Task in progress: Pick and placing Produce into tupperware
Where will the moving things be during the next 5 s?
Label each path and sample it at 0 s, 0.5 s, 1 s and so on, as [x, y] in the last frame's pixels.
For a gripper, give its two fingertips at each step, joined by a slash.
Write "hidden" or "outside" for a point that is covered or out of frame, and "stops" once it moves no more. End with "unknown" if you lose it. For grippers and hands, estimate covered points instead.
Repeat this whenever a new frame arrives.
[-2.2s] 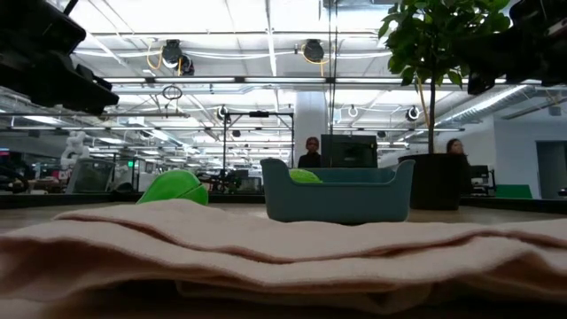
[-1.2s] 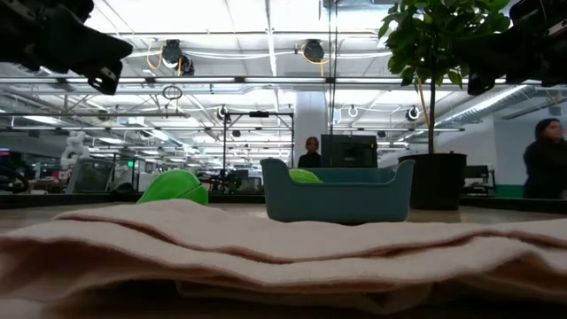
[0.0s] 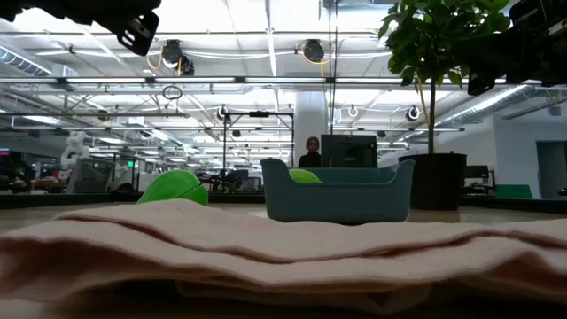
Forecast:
robot's left gripper: outside [135, 25]/[134, 24] [158, 81]/[152, 74] [169, 97]/[131, 67] [180, 116]/[136, 84] [215, 123]/[195, 91] [155, 142]/[169, 98] [156, 183]/[184, 155] [166, 183]/[195, 159] [177, 173]/[160, 157] [185, 176]/[181, 159]
robot's right gripper: [450, 49]/[450, 49] [450, 52]/[450, 52] [450, 56]/[450, 56] [450, 56]/[450, 56] [450, 56]/[450, 56] [449, 58]/[449, 58] [449, 59]/[449, 59] [449, 60]/[449, 60] [449, 60]/[449, 60] [449, 68]/[449, 68] [449, 69]/[449, 69]

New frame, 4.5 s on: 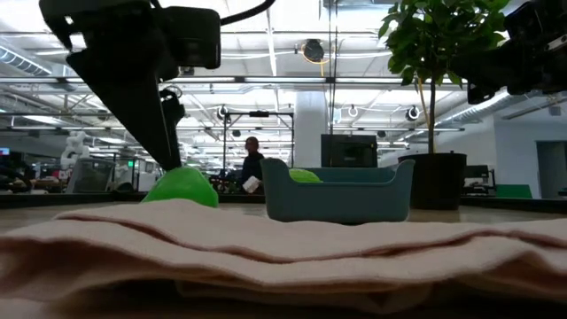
green toy lime: [182, 191] [173, 192] [166, 192] [165, 193] [165, 193] [164, 193] [165, 193] [165, 193] [165, 193] [166, 193] [170, 186]
robot's left gripper: [177, 173]/[160, 157] [185, 176]/[181, 159] [160, 185]/[186, 164] [137, 189]/[178, 168] [149, 184]/[198, 159] [138, 195]/[192, 173] [145, 215]/[199, 199] [142, 217]/[194, 201] [146, 216]/[190, 203] [147, 216]/[177, 206] [151, 214]/[175, 206]

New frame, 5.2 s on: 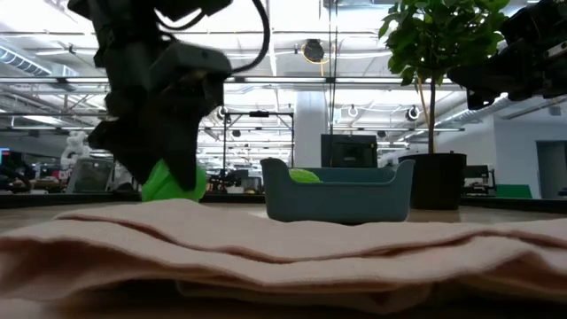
green toy lime: [174, 182] [196, 103] [212, 27] hidden [233, 2] [265, 28] [312, 50] [345, 108] [354, 134] [358, 152] [363, 169]
robot's left gripper: [163, 198]/[186, 187] [191, 124]/[205, 105] [217, 52]/[220, 27] [225, 5]/outside [240, 21]/outside [270, 53]/[271, 27] [313, 70]/[317, 47] [342, 132]/[348, 113] [353, 149]/[357, 135] [357, 173]/[360, 162] [355, 199]/[357, 196]
robot's right gripper: [449, 78]/[449, 78] [449, 78]/[449, 78] [449, 76]/[449, 76] [449, 73]/[449, 73] [448, 62]/[448, 62] [448, 63]/[448, 63] [448, 65]/[448, 65] [448, 67]/[448, 67] [448, 70]/[448, 70] stops

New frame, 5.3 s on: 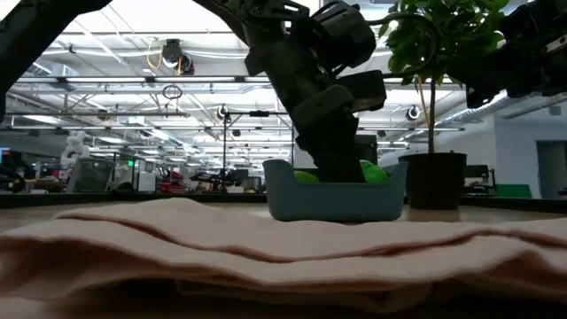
robot's left gripper: [357, 198]/[358, 197] [358, 198]/[358, 196] [360, 197]/[360, 194] [360, 187]/[360, 183] [339, 149]/[334, 139] [322, 114]/[322, 113] [323, 85]/[323, 85] outside outside [209, 22]/[209, 22] [173, 24]/[173, 24]
robot's right gripper: [447, 73]/[447, 73] [447, 73]/[447, 73] [448, 73]/[448, 73] [448, 73]/[448, 73] [448, 73]/[448, 73] [448, 73]/[448, 73] [448, 74]/[448, 74] [448, 77]/[448, 77] [447, 78]/[447, 78] [447, 45]/[447, 45] [451, 47]/[451, 47]

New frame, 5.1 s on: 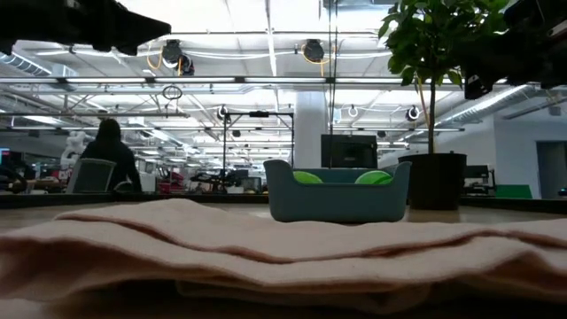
robot's left gripper: [170, 29]/[170, 29] [169, 48]/[169, 48] [167, 55]/[167, 55] [168, 55]/[167, 54] [168, 55]/[167, 54] [168, 55]/[167, 55] [168, 56]/[167, 55] [168, 56]/[167, 55] [168, 56]/[167, 55] [168, 56]/[167, 56] [167, 61]/[165, 61]
robot's right gripper: [451, 52]/[451, 52] [460, 65]/[460, 65] [462, 63]/[462, 63] [467, 60]/[465, 61] [494, 41]/[493, 41] [492, 38]/[492, 38] [519, 25]/[519, 25] [537, 17]/[533, 20] outside/[545, 29] outside/[541, 117] outside/[546, 134]

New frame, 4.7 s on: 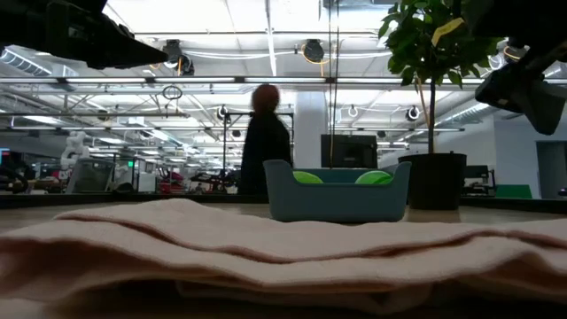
round tan produce: hidden hidden hidden hidden hidden hidden hidden [548, 68] [524, 11] hidden hidden
robot's left gripper: [167, 58]/[166, 58] [167, 61]/[165, 61] [166, 62]/[165, 61] [166, 62]/[165, 62] [164, 69]/[163, 69] stops
robot's right gripper: outside/[546, 129] outside/[550, 151] outside outside outside outside outside outside/[528, 107] outside outside outside

